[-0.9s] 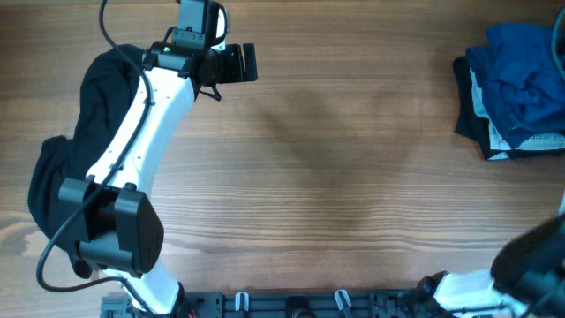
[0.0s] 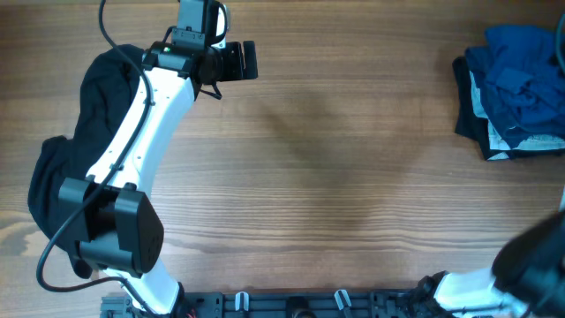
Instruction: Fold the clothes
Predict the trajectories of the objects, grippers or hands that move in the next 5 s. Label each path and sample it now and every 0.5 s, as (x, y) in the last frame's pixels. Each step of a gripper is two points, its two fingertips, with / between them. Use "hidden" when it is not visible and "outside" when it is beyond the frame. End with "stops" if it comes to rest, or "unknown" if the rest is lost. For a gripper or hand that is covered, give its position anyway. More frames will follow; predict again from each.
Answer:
robot's left gripper: (212, 64)/(254, 61) (212, 64)/(254, 61) (212, 64)/(254, 61) (212, 64)/(254, 61) (212, 64)/(254, 61) (212, 64)/(254, 61) (212, 64)/(254, 61) (212, 64)/(254, 61) (201, 50)/(247, 47) (159, 124)/(207, 121) (149, 156)/(194, 155)
robot's right gripper: outside (512, 54)/(551, 65) (366, 110)/(392, 91) (383, 76)/(426, 51) (381, 149)/(425, 130) (375, 176)/(417, 160) stops

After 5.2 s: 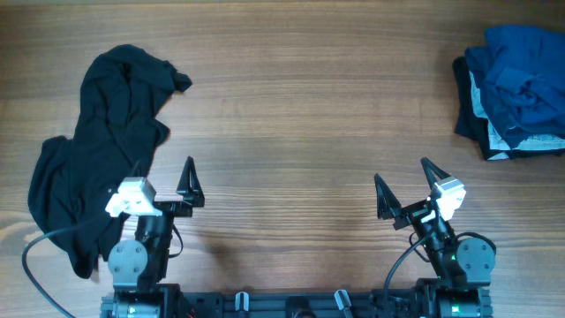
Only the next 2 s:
robot's left gripper: (143, 159)/(189, 157) (152, 169)/(195, 168) stops

